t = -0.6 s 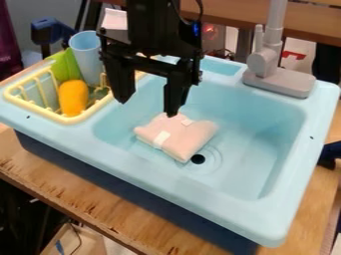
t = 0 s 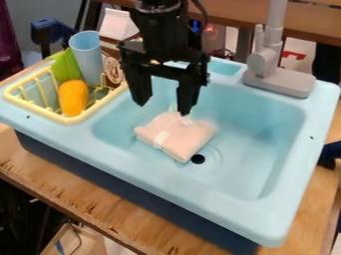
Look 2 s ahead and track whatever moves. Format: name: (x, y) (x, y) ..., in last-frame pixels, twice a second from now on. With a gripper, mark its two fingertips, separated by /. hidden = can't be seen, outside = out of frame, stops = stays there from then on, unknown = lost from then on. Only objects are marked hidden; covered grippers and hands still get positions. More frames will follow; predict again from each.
folded pink cloth: (176, 136) (176, 136) (176, 136) (169, 146) (153, 155)
black robot gripper: (141, 105)/(184, 114) (161, 115)/(198, 125) (166, 125)/(201, 136) (157, 137)/(193, 147) (130, 152)/(172, 167)

